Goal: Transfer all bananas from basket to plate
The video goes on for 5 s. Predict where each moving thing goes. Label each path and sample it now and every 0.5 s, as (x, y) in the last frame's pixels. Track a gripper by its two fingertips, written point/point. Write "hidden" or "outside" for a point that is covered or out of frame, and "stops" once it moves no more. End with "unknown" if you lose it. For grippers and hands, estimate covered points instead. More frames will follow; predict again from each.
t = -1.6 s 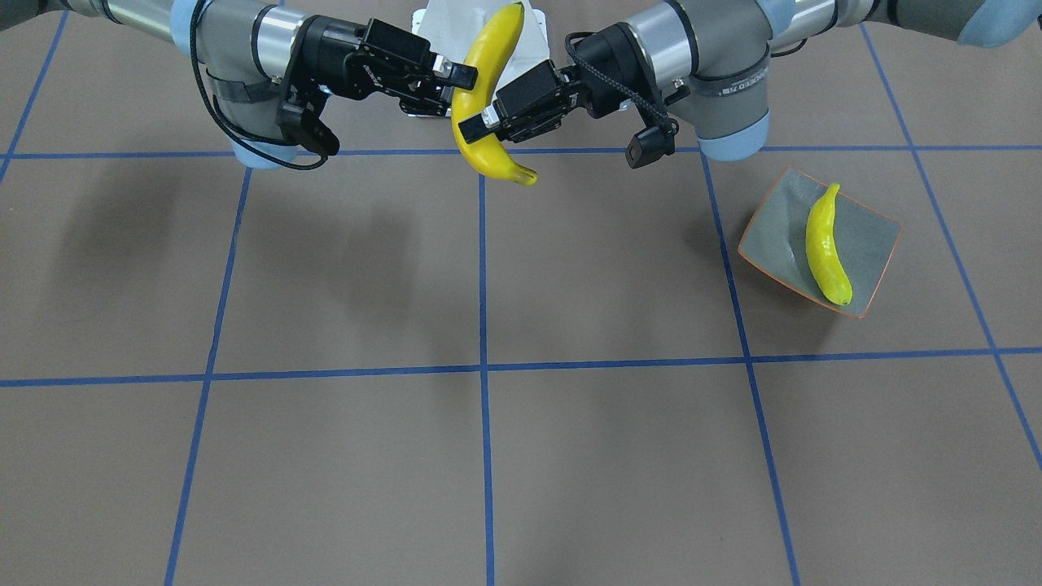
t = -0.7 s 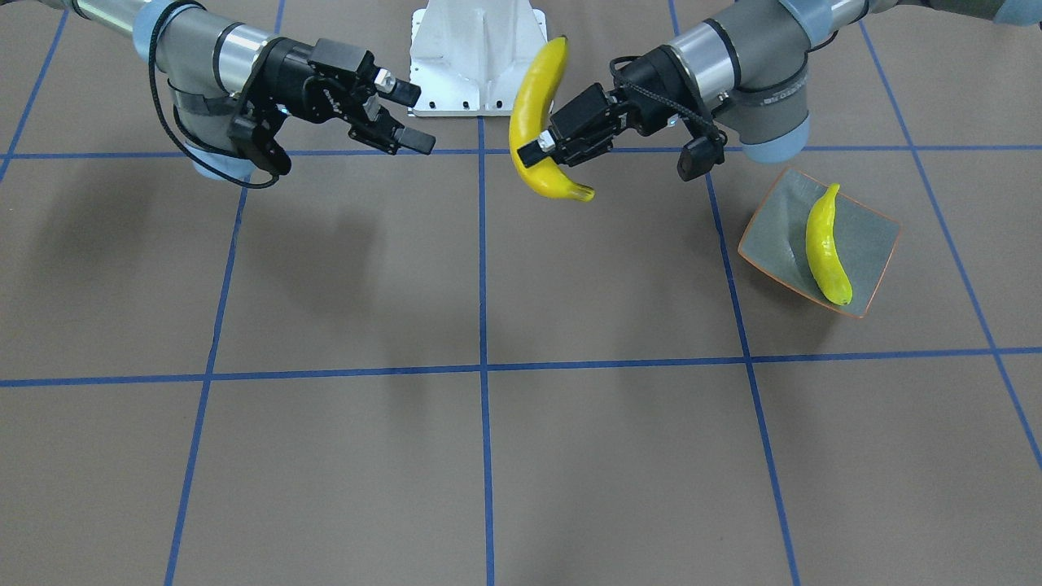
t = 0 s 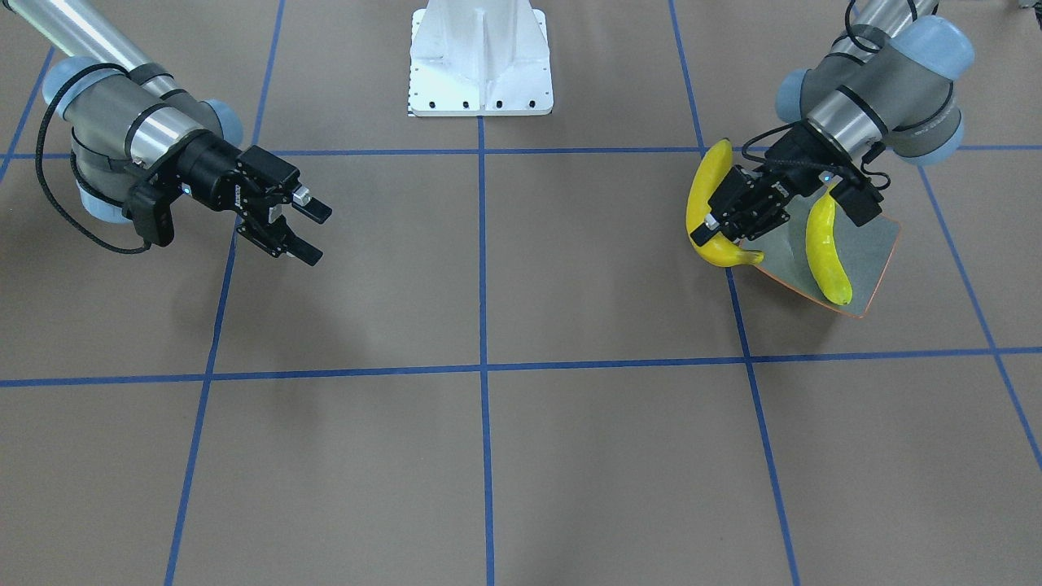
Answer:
golden yellow banana: (708, 207) (794, 223) (880, 238) (920, 244) (900, 235) (881, 226) (862, 221) (842, 227) (822, 233) stops
robot's left gripper: (705, 249)/(692, 240) (800, 281)/(781, 273) (896, 290)/(872, 283) (931, 293)/(904, 288) (904, 284)/(880, 282) (883, 267)/(861, 267) (868, 258)/(846, 258) (863, 258)/(842, 258) (877, 254)/(829, 252) (862, 235)/(813, 227) (900, 226)/(852, 217)
robot's right gripper: (329, 218)/(322, 258) (271, 269)/(252, 305) (176, 309)/(140, 341) (57, 314)/(8, 347) (39, 302)/outside (36, 304)/outside (35, 304)/outside (35, 301)/outside (35, 301)/outside (33, 301)/outside outside

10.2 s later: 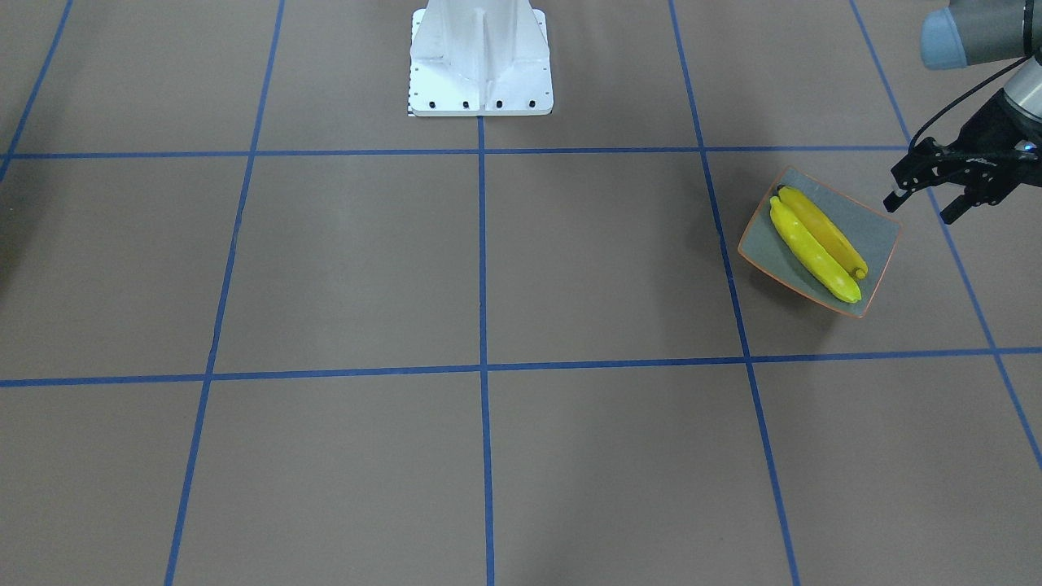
curved yellow banana: hidden hidden hidden hidden hidden (63, 237) (205, 227) (293, 196) (362, 157) (393, 138) (412, 127)
robot's left gripper: (941, 221)/(888, 209) (941, 221)/(888, 209) (939, 221)/(886, 209) (920, 227)/(871, 216) (842, 236)/(798, 225) (771, 233)/(728, 222) (693, 217)/(649, 203) (610, 172)/(562, 145) (542, 124)/(496, 80) (496, 108)/(449, 59) (483, 109)/(434, 62)
robot's right gripper: outside outside outside outside outside (33, 273)/(5, 288) (209, 258)/(183, 270) (325, 205)/(300, 220) (380, 170)/(355, 187) (415, 158)/(391, 177) (432, 143)/(409, 164)

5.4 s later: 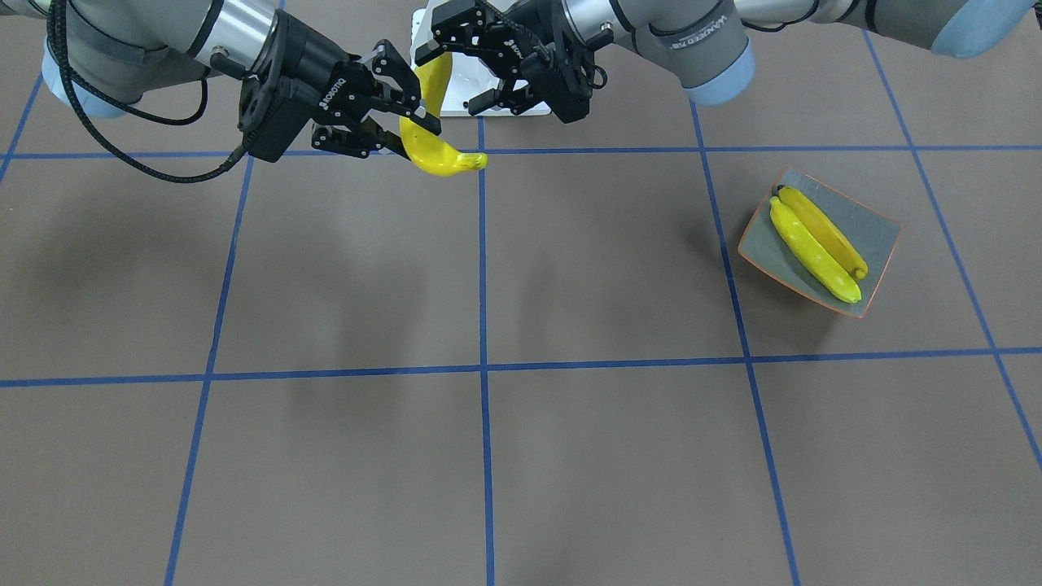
curved yellow banana: (427, 117) (433, 109) (438, 102) (436, 99) (435, 97) (433, 95) (432, 93) (452, 101) (471, 108) (526, 131) (624, 171)
robot's left gripper: (469, 107)/(421, 60) (462, 104)/(414, 55) (458, 107)/(413, 61) (452, 105)/(411, 64) (444, 102)/(407, 64) (438, 98)/(405, 64) (435, 95)/(405, 63) (428, 88)/(407, 67) (436, 89)/(415, 68) (548, 142)/(530, 129) (683, 181)/(667, 179)
robot's right gripper: (439, 130)/(417, 153) (451, 119)/(430, 144) (452, 111)/(430, 136) (449, 108)/(428, 133) (443, 105)/(423, 130) (442, 104)/(422, 129) (443, 101)/(423, 127) (445, 97)/(420, 129) (433, 82)/(394, 137) (346, 125)/(310, 172) (286, 165)/(249, 203)

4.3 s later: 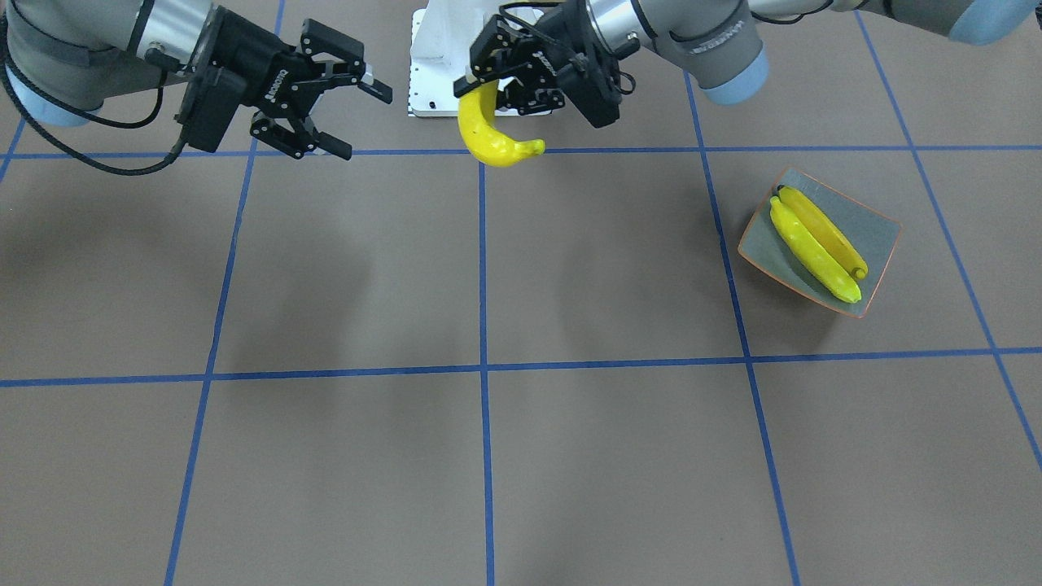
curved yellow banana: (482, 112) (579, 153) (676, 193) (774, 234) (794, 245) (802, 251) (808, 255) (812, 257) stops
robot's left gripper: (481, 112)/(461, 94) (625, 165)/(608, 158) (732, 198)/(717, 202) (758, 224)/(743, 234) (772, 235)/(757, 246) (780, 240)/(765, 250) (785, 245)/(770, 255) (793, 247)/(775, 257) (817, 238)/(778, 257) (825, 228)/(784, 243) (840, 229)/(791, 235)
robot's right gripper: (391, 99)/(354, 152) (308, 149)/(272, 191) (271, 178)/(234, 212) (217, 201)/(180, 227) (142, 232)/(100, 254) (131, 236)/(88, 258) (132, 236)/(89, 258) (131, 236)/(88, 258) (125, 236)/(82, 258) (69, 249)/(23, 269) outside

